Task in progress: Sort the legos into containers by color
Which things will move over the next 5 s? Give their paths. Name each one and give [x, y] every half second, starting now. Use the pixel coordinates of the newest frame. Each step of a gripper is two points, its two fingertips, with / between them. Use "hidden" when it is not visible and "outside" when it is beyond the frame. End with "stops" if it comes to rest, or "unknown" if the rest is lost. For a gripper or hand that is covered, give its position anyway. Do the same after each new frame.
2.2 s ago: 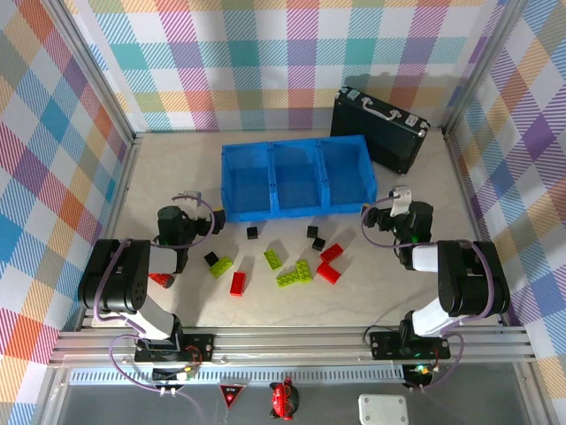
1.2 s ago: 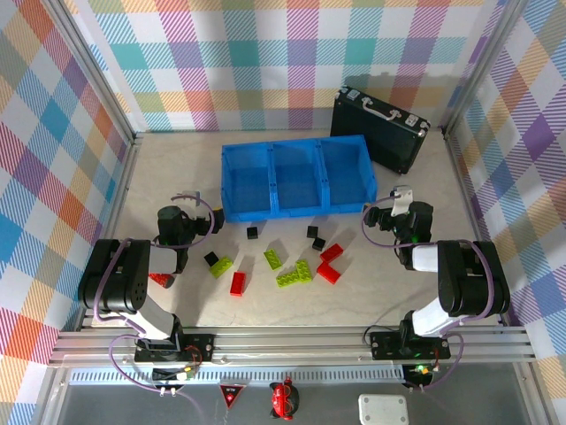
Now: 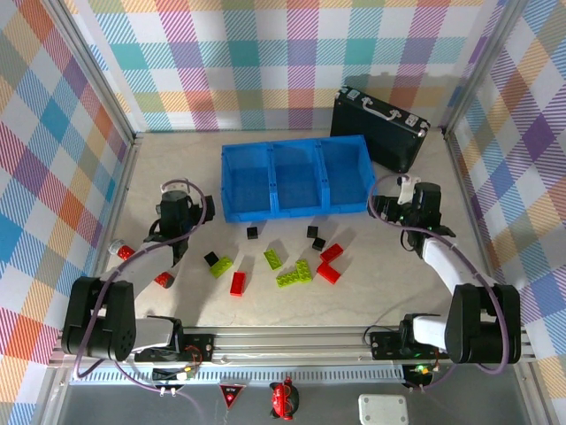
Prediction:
red lego brick: [331, 253] [331, 253] [331, 253] [331, 253] [331, 253] [331, 253] [330, 254] [330, 254] [329, 249] [333, 228] [346, 198]
robot's left gripper: [174, 204]/[205, 199] [170, 213]/[202, 204] [179, 211]/[211, 207] [186, 210]/[217, 211] stops
robot's right gripper: [373, 199]/[402, 200] [367, 203]/[393, 210] [346, 231]/[370, 234] [324, 252]/[347, 244] [321, 260]/[343, 246] [321, 259]/[342, 244] [321, 261]/[339, 248] [320, 258]/[337, 247] [320, 255]/[336, 245] [323, 232]/[340, 222] [340, 191]/[359, 186]

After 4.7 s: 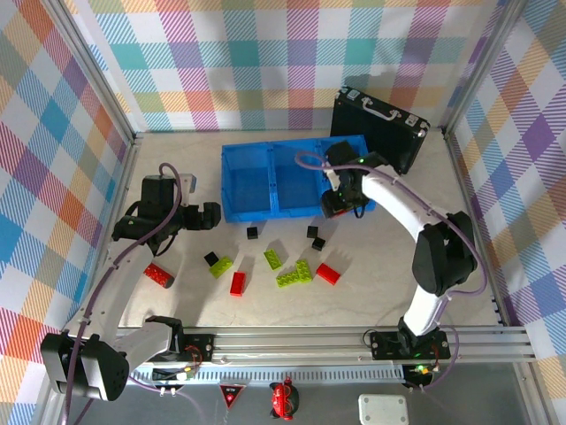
red lego brick: [341, 209] [348, 191] [337, 195] [334, 196] [336, 193] [335, 190] [335, 190] hidden [335, 190] [335, 190] hidden
robot's left gripper: [183, 209]/[215, 210] [183, 208]/[215, 210] [183, 208]/[215, 210] [183, 208]/[215, 210] [183, 209]/[215, 210] [183, 209]/[215, 210] [183, 209]/[215, 210] [192, 215]/[221, 213] [201, 228]/[229, 224] [199, 248]/[219, 243] [201, 260]/[218, 253]
robot's right gripper: [331, 212]/[350, 204] [338, 192]/[357, 188] [331, 194]/[348, 192] [326, 195]/[344, 194] [327, 191]/[345, 190] [328, 190]/[347, 189] [328, 186]/[349, 185] [333, 193]/[355, 192] [322, 215]/[344, 213] [321, 228]/[342, 226] [321, 230]/[343, 228]

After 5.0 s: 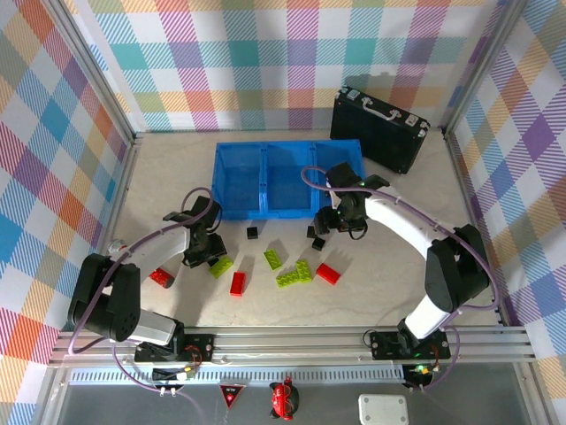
small black lego brick: [211, 259] [211, 259] [212, 253] [218, 223] [231, 194] [241, 180] [244, 189] stops
robot's left gripper: [201, 260]/[218, 253] [205, 259]/[216, 255] [206, 257]/[216, 253] [213, 220]/[222, 217] [226, 193]/[235, 191] [238, 179]/[246, 178] [240, 186]/[248, 186] [237, 186]/[246, 187] [234, 187]/[247, 188] [233, 185]/[247, 185] [216, 188]/[232, 187]
robot's right gripper: [321, 230]/[343, 228] [323, 230]/[344, 228] [323, 230]/[344, 228] [328, 234]/[350, 231] [334, 240]/[357, 238] [338, 243]/[361, 242] [340, 245]/[363, 244] [340, 246]/[364, 244] [340, 246]/[364, 245] [338, 246]/[361, 245] [321, 250]/[343, 247]

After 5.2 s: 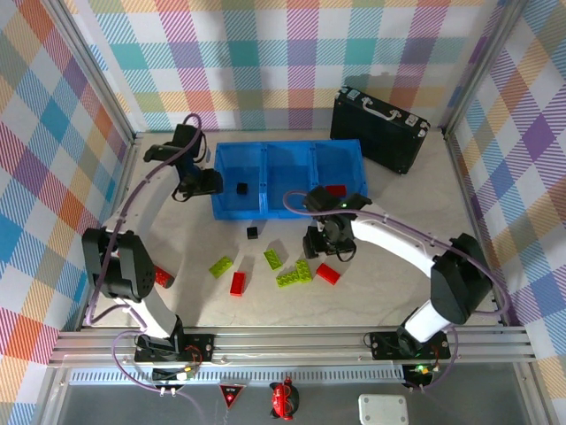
lime green lego brick: [303, 271] [303, 271] [303, 271] [303, 271] [303, 271] [300, 255] [294, 228] [287, 201] [284, 199] [280, 196] [278, 196]
robot's left gripper: [200, 191]/[217, 190] [190, 206]/[207, 205] [190, 204]/[206, 202] stops
robot's right gripper: [312, 254]/[333, 250] [292, 262]/[311, 256] [293, 265]/[309, 261] [295, 267]/[308, 263] [296, 267]/[307, 264] [297, 263]/[308, 260] [285, 230]/[296, 227] [282, 194]/[293, 192] [278, 186]/[289, 185] [274, 189]/[284, 190] [273, 189]/[286, 190]

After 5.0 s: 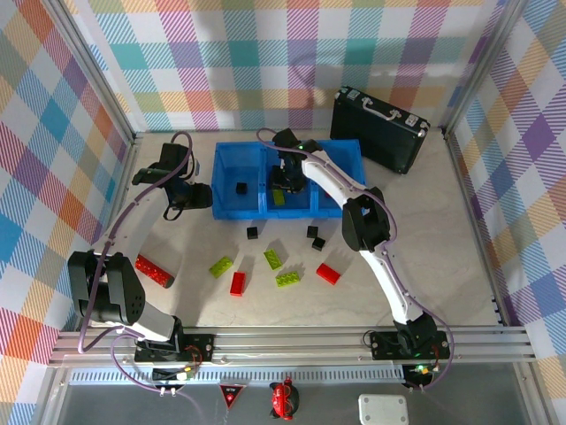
small black lego brick: [252, 233] [252, 233] [252, 233] [252, 233] [252, 233] [252, 233] [252, 233] [252, 233] [252, 232] [252, 229] [249, 216]
robot's left gripper: [189, 202]/[205, 200] [189, 202]/[206, 200] [191, 203]/[207, 201] [195, 203]/[211, 202] [221, 207]/[237, 206] [239, 224]/[255, 223] [243, 233]/[258, 232] [246, 237]/[259, 236] [247, 236]/[257, 236] [245, 232]/[255, 232] [241, 217]/[251, 217]
robot's right gripper: [273, 189]/[286, 190] [276, 189]/[289, 190] [279, 186]/[293, 187] [291, 200]/[306, 200] [310, 217]/[326, 216] [331, 226]/[347, 226] [335, 229]/[351, 229] stops

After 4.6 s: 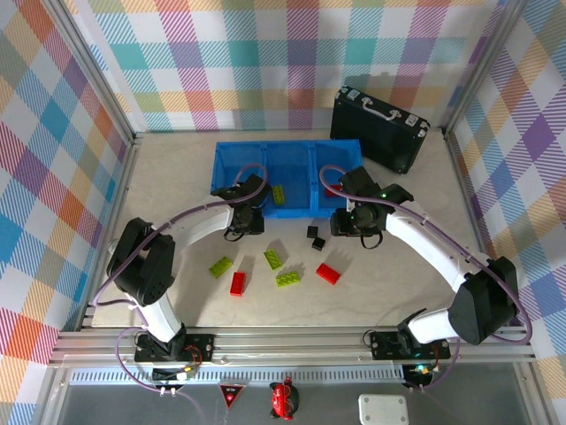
small black lego brick: [252, 228] [248, 212] [244, 196] [242, 185] [244, 179] [245, 175] stops
robot's left gripper: [244, 228]/[254, 228] [240, 214]/[250, 214] [231, 195]/[241, 195] [226, 180]/[235, 181] [232, 175]/[241, 176] [238, 175]/[247, 175] [238, 174]/[249, 174] [235, 167]/[247, 166] [225, 182]/[237, 182] [209, 197]/[223, 197] [203, 211]/[217, 213]
robot's right gripper: [337, 229]/[353, 229] [338, 229]/[354, 229] [339, 229]/[355, 229] [341, 230]/[357, 230] [341, 230]/[357, 230] [342, 231]/[358, 231] [342, 231]/[358, 231] [341, 232]/[357, 232] [336, 234]/[351, 234] [332, 253]/[347, 252] [321, 271]/[335, 264]

